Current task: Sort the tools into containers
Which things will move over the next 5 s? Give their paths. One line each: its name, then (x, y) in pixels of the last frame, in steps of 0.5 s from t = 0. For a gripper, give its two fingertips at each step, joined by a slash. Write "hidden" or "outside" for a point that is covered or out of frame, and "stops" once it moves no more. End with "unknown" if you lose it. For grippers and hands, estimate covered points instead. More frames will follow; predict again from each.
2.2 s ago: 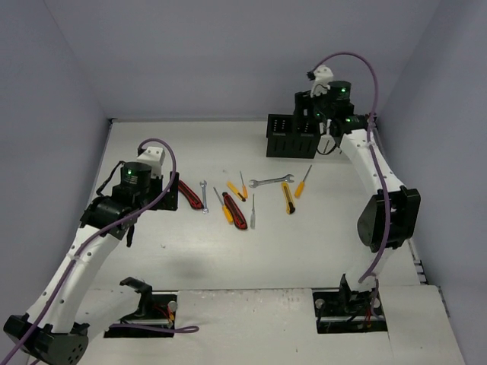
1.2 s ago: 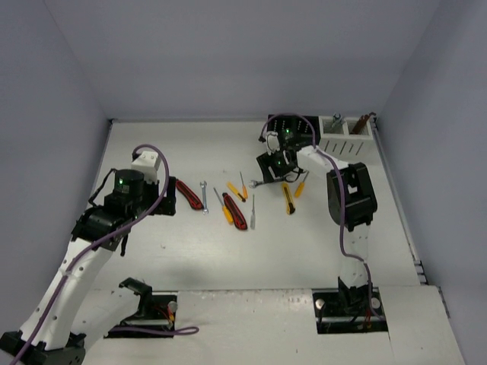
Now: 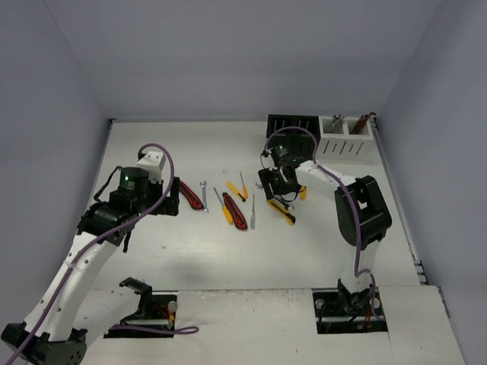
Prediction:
large silver wrench: (275, 196) (275, 197) (275, 197) (274, 198) (275, 186) (299, 149) (340, 111) (331, 122) (332, 124) stops
large yellow box cutter: (281, 211) (281, 211) (281, 211) (276, 216) (271, 221) stops
robot's left gripper: (148, 196)/(177, 200) (146, 196)/(175, 200) (146, 196)/(176, 200) (146, 196)/(175, 200) (145, 195)/(174, 199) (143, 196)/(173, 199) (144, 196)/(174, 198) (146, 197)/(176, 198) (153, 200)/(181, 197) (174, 191)/(198, 187) (197, 196)/(210, 195)
robot's right gripper: (270, 199)/(283, 195) (268, 190)/(276, 186) (266, 195)/(273, 191) (264, 194)/(268, 192) (266, 184)/(267, 183) (307, 106)/(308, 105) (344, 88)/(346, 88) (333, 111)/(334, 111) (332, 112)/(346, 115) (332, 118)/(348, 123) (320, 164)/(334, 167)

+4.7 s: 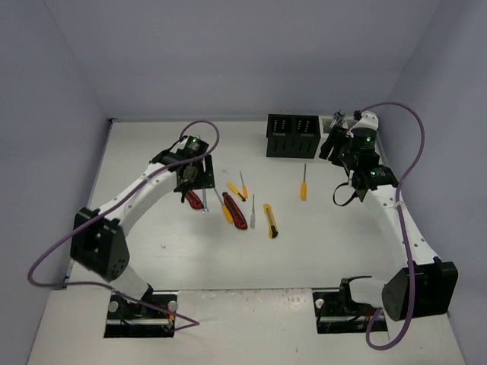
small silver wrench: (204, 197) (204, 197) (204, 197) (204, 197) (203, 196) (220, 178) (233, 170) (240, 167) (261, 151) (320, 113) (334, 120)
robot's left gripper: (189, 190)/(207, 187) (202, 198)/(213, 198) (202, 200)/(211, 200) (204, 199)/(206, 199) (205, 199)/(205, 199) (220, 175)/(221, 175) (235, 171)/(235, 171) (237, 170)/(238, 170) (229, 168)/(243, 176) (189, 179)/(214, 185) (157, 188)/(185, 187)
robot's right gripper: (324, 148)/(339, 152) (317, 169)/(332, 173) (315, 173)/(329, 176) (314, 174)/(329, 177) (297, 177)/(311, 178) (268, 162)/(281, 163) (239, 154)/(252, 153) (239, 155)/(241, 155) (255, 142)/(255, 142) (334, 90)/(334, 90) (333, 113)/(334, 113)

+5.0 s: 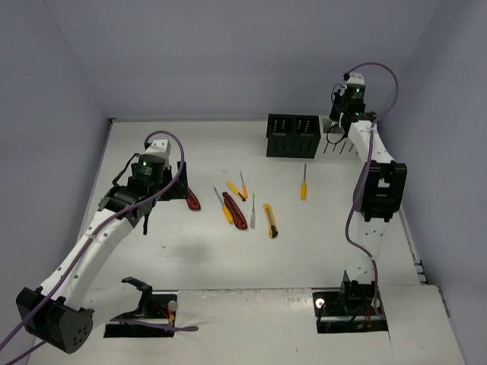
yellow screwdriver: (304, 182) (304, 182) (304, 182) (304, 182) (304, 183) (308, 140) (310, 99) hidden hidden hidden (298, 127)
robot's right gripper: (333, 112)/(334, 112) (329, 112)/(341, 114) (302, 160)/(315, 162) (300, 180)/(311, 182) (303, 187)/(304, 187) (295, 155)/(297, 155) (308, 102)/(310, 102) (303, 112)/(305, 112) (299, 121)/(309, 122) (283, 125)/(295, 126) (250, 198)/(259, 198)

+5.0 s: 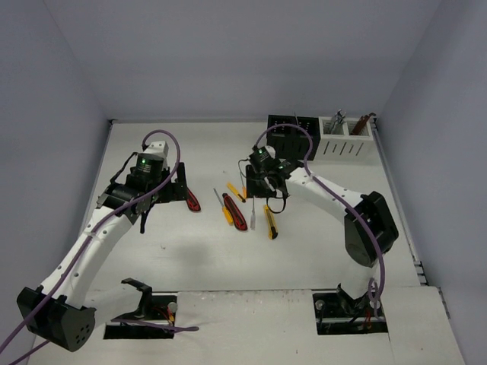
clear-handled screwdriver: (253, 212) (253, 212) (254, 205) (292, 144) (308, 111) hidden hidden hidden hidden hidden hidden
robot's left gripper: (158, 192)/(185, 189) (156, 195)/(183, 193) (155, 195)/(183, 193) (155, 195)/(183, 193) (155, 195)/(182, 192) (152, 195)/(180, 191) (153, 194)/(181, 191) (154, 195)/(181, 191) (152, 204)/(179, 201) stops
robot's right gripper: (251, 196)/(260, 196) (250, 212)/(257, 212) (254, 213)/(254, 213) (280, 138)/(281, 138) (309, 103)/(310, 103) (298, 125)/(306, 124) (267, 124)/(279, 122) (247, 180)/(256, 179) (242, 189)/(248, 188) (250, 187)/(251, 187) (295, 117)/(296, 117)

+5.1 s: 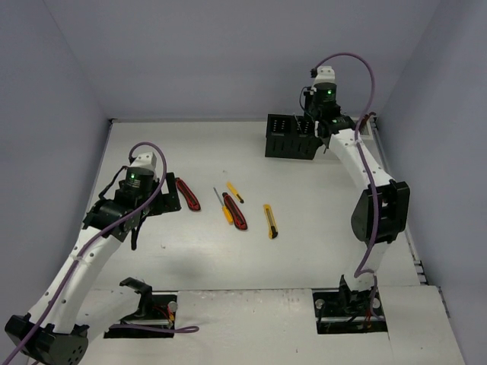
large yellow screwdriver: (224, 206) (224, 206) (224, 206) (224, 206) (222, 206) (221, 206) (219, 205) (218, 191) (291, 110) (301, 112) (299, 123)
robot's right gripper: (309, 109)/(309, 109) (302, 124)/(303, 124) (300, 117)/(311, 117) (241, 175)/(249, 172) (221, 218)/(227, 215) (223, 217)/(229, 214) (221, 213)/(226, 210) (220, 194)/(222, 193) (295, 105)/(297, 104) (301, 121)/(303, 121) (298, 119)/(311, 118)

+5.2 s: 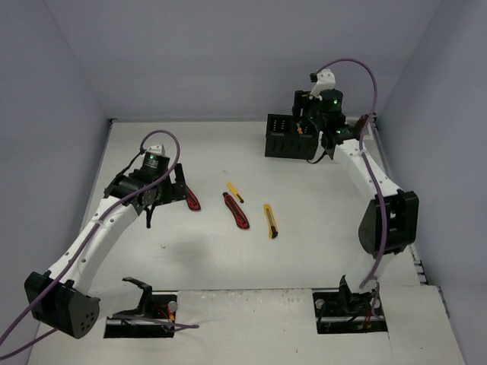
red and black utility knife: (237, 210) (237, 210) (237, 210) (236, 210) (234, 210) (232, 199) (242, 164) (271, 115) (276, 112) hidden hidden
robot's left gripper: (155, 200)/(182, 194) (157, 195)/(184, 190) (157, 195)/(184, 190) (155, 201)/(182, 196) (154, 201)/(181, 196) (151, 202)/(179, 198) (149, 202)/(177, 197) (147, 205)/(175, 200) (146, 204)/(174, 199) (145, 206)/(173, 201) (145, 208)/(173, 204)
robot's right gripper: (293, 110)/(309, 109) (245, 199)/(262, 194) (234, 227)/(251, 222) (229, 220)/(244, 214) (222, 208)/(235, 202) (226, 201)/(231, 198) (234, 131)/(240, 128) (276, 85)/(283, 84) (275, 98)/(281, 97) (275, 106)/(282, 105) (278, 105)/(285, 105)

